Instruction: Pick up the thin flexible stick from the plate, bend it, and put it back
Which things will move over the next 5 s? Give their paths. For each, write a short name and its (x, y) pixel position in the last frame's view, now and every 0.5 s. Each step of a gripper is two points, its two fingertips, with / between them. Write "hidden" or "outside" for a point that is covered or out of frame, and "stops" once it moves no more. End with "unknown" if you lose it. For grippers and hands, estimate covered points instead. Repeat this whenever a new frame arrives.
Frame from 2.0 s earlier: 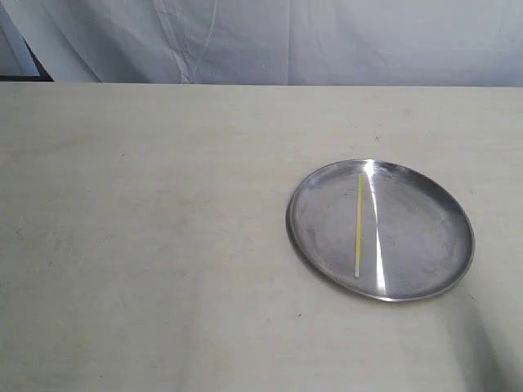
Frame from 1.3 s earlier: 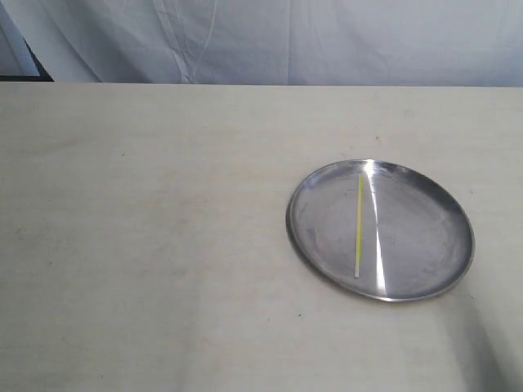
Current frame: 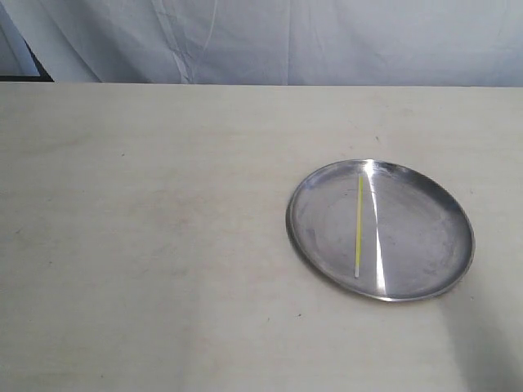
thin yellow flexible stick: (359, 225) (359, 225) (359, 225) (359, 225) (359, 225) (359, 225) (352, 224) (364, 192) (405, 178) (325, 235) (260, 232)
robot's right gripper: outside outside (521, 156)/(521, 156) (353, 237)/(364, 236) (349, 254)/(382, 250) (344, 255)/(371, 253) (360, 262)/(365, 262) (368, 224)/(371, 223) (422, 231)/(425, 231) (374, 326)/(376, 324) (304, 315)/(305, 312)

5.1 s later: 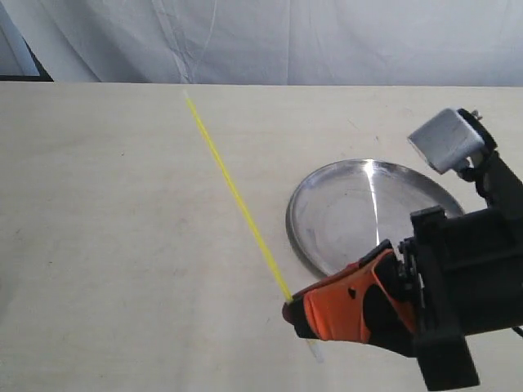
thin yellow flexible stick: (253, 226) (172, 276) (79, 308) (50, 324) (40, 329) (44, 326) (40, 308) (42, 315) (44, 318) (46, 315) (45, 302)
robot's left gripper: outside (3, 211)/outside (5, 209)/outside (26, 231)/(26, 231) (39, 247)/(39, 247) (5, 210)/(5, 210) outside outside outside (1, 188)/(0, 188) (11, 200)/(11, 201)
robot's right gripper: (296, 315)/(297, 312) (222, 361)/(223, 358) (122, 367)/(125, 363) outside outside (98, 326)/(98, 326) (118, 314)/(123, 308) (82, 336)/(128, 282) (33, 390)/(82, 335) outside/(71, 335) (42, 387)/(44, 384)

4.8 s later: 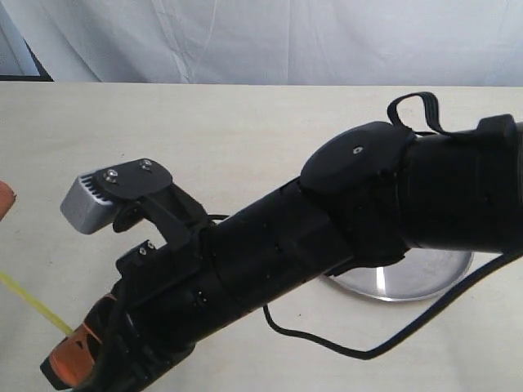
thin yellow flexible stick: (47, 314) (40, 286) (37, 256) (53, 219) (69, 181) (76, 163) (75, 163) (74, 154) (84, 142) (115, 131) (162, 120)
robot's left gripper: (4, 192)/(3, 192) (16, 205)/(16, 206) (17, 135)/(18, 136) (67, 106)/(67, 106) (104, 102)/(105, 102) (103, 97)/(104, 97) (99, 94)/(100, 94) (101, 92)/(102, 92) (92, 74)/(94, 75) (119, 72)/(146, 74) (143, 87)/(163, 86)
robot's right gripper: (46, 375)/(55, 363) (43, 390)/(45, 389) (37, 323)/(40, 321) (65, 278)/(68, 276) (82, 265)/(84, 264) (85, 262)/(87, 260) (80, 260)/(82, 258) (73, 260)/(76, 258) (105, 231)/(107, 229) (130, 233)/(132, 232) (185, 182)/(187, 181)

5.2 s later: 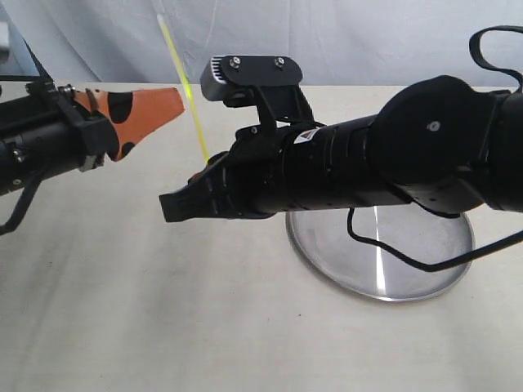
thin yellow flexible stick: (195, 115) (192, 126) (190, 137) (188, 149) (235, 122) (290, 148) (292, 152) (287, 142) (272, 113) (244, 148) (225, 184)
robot's left gripper: (164, 102)/(182, 101) (198, 121)/(202, 123) (200, 129)/(203, 130) (163, 124)/(199, 135) (158, 125)/(195, 135) (157, 126)/(195, 136) (157, 126)/(195, 136) (157, 126)/(194, 136) (190, 121)/(214, 128) (208, 142)/(228, 156) (200, 148)/(225, 160)
robot's right gripper: (193, 186)/(195, 186) (184, 217)/(185, 217) (182, 222)/(184, 221) (188, 205)/(190, 204) (230, 184)/(231, 184) (282, 201)/(284, 201) (286, 205)/(287, 204) (281, 200)/(283, 200) (265, 185)/(266, 184) (243, 239)/(244, 238) (230, 258)/(231, 257)

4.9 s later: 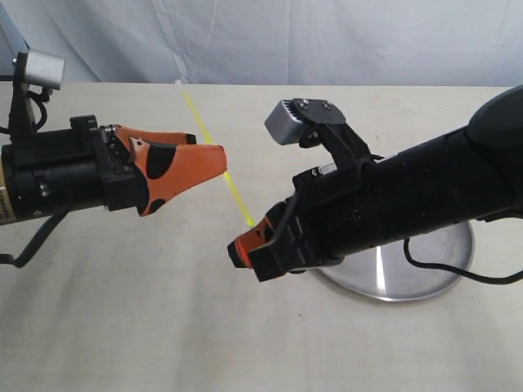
thin yellow flexible stick: (228, 180) (211, 201) (208, 209) (264, 156) (331, 156) (363, 198) (397, 217) (409, 225) (405, 229) stops
robot's left gripper: (200, 147)/(225, 160) (201, 148)/(223, 160) (214, 160)/(215, 161) (195, 150)/(214, 165) (184, 147)/(214, 164) (183, 147)/(213, 164) (182, 144)/(212, 159) (180, 143)/(211, 157) (176, 101)/(176, 101) (143, 49)/(144, 50) (132, 58)/(133, 58)
robot's right gripper: (231, 254)/(233, 253) (219, 285)/(221, 283) (214, 282)/(215, 281) (278, 203)/(279, 202) (333, 209)/(334, 208) (369, 242)/(371, 242) (422, 259)/(423, 259) (393, 258)/(430, 249) (503, 130)/(504, 130) outside outside

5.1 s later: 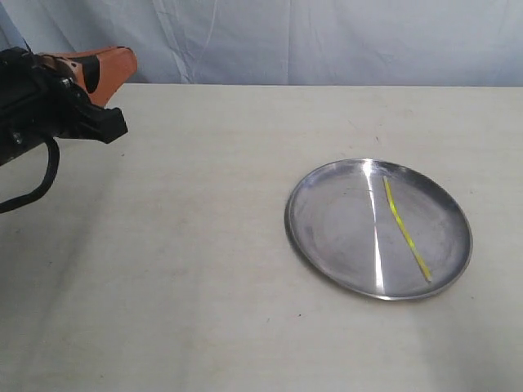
robot's left gripper: (132, 58)/(133, 58) (132, 59)/(132, 59) (132, 61)/(132, 61) (133, 61)/(133, 61) (133, 61)/(133, 61) (80, 84)/(81, 84) outside outside outside outside outside

